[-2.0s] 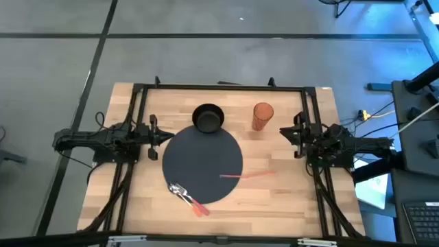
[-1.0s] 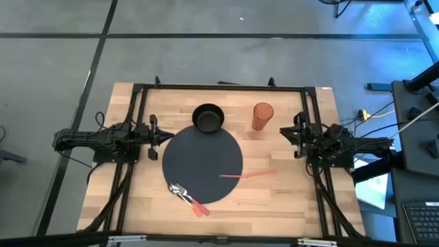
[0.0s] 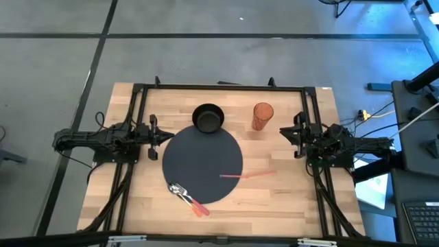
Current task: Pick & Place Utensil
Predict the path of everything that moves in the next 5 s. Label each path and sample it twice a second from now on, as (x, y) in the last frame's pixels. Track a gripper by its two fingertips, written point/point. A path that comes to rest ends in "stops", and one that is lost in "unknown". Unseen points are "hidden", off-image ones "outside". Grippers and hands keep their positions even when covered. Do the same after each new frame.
robot's left gripper: (174, 135)/(174, 135) (174, 135)/(174, 135) (174, 135)/(174, 135) (174, 135)/(174, 135) (172, 131)/(172, 132) (170, 124)/(170, 124) (178, 111)/(178, 111) (195, 101)/(199, 108) (209, 111)/(211, 121) (211, 119)/(212, 129) (209, 127)/(209, 137)

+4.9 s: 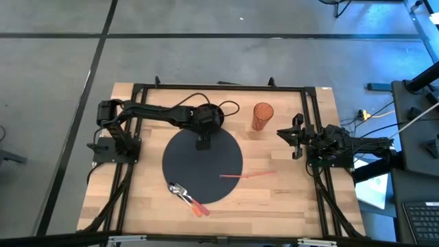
black bowl: (208, 118) (208, 118) (208, 118) (208, 118) (208, 118) (205, 116) (207, 119) (208, 131) (207, 145) (208, 153) (206, 155)
robot's left gripper: (211, 126)/(211, 136) (208, 128)/(208, 137) (207, 128)/(207, 135) (206, 127)/(207, 134) (205, 131)/(205, 137) (204, 132)/(204, 132) (207, 133)/(207, 134) (206, 151)/(206, 151) (205, 166)/(205, 166) (208, 170)/(208, 170) (206, 173)/(206, 173)

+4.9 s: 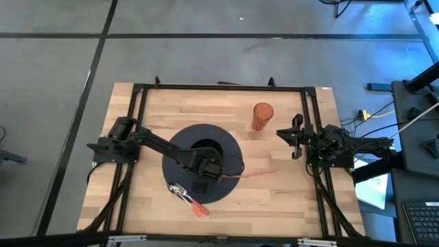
robot's left gripper: (206, 172)/(206, 172) (206, 175)/(206, 175) (205, 176)/(205, 178) (205, 174)/(205, 181) (205, 166)/(203, 174) (197, 143)/(197, 143) (192, 130)/(192, 130) (184, 128)/(184, 128) (178, 130)/(178, 130) (177, 126)/(177, 126) (176, 125)/(176, 125)
robot's right gripper: (277, 134)/(277, 132) (277, 134)/(277, 132) (277, 134)/(277, 132) (277, 134)/(277, 131) (277, 133)/(277, 131) (278, 132)/(278, 130) (279, 131)/(279, 129) (284, 124)/(284, 122) (284, 126)/(284, 124) (280, 130)/(280, 128) (281, 123)/(281, 123)

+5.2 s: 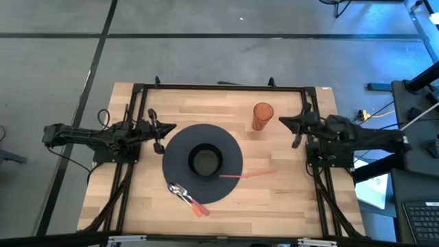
robot's right gripper: (277, 119)/(277, 119) (270, 112)/(271, 109) (258, 116)/(258, 102) (261, 119)/(261, 104) (261, 124)/(261, 110) (262, 123)/(263, 110) (260, 123)/(261, 110) (259, 124)/(261, 112) (258, 127)/(260, 115) (259, 120)/(260, 116) (260, 117)/(260, 117)

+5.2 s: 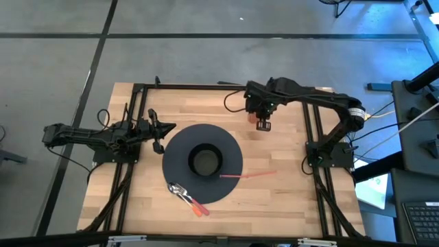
translucent orange cup: (257, 110) (246, 119) (240, 136) (235, 150) stops
robot's right gripper: (258, 115)/(258, 115) (248, 123)/(248, 123) (241, 149)/(241, 148) (238, 155)/(238, 155) (236, 156)/(236, 155) (236, 157)/(236, 156) (236, 159)/(236, 156) (237, 160)/(236, 154) (236, 154)/(235, 147) (245, 139)/(244, 134) (267, 133)/(267, 132)

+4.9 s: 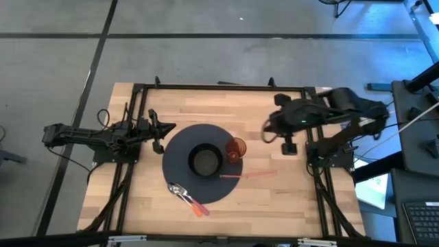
robot's right gripper: (265, 130)/(265, 129) (267, 143)/(267, 143) (269, 146)/(269, 146) (273, 155)/(273, 154) (270, 167)/(270, 162) (266, 172)/(266, 167) (264, 178)/(263, 170) (263, 178)/(262, 170) (265, 174)/(265, 173) (268, 176)/(268, 176) (270, 174)/(270, 174)

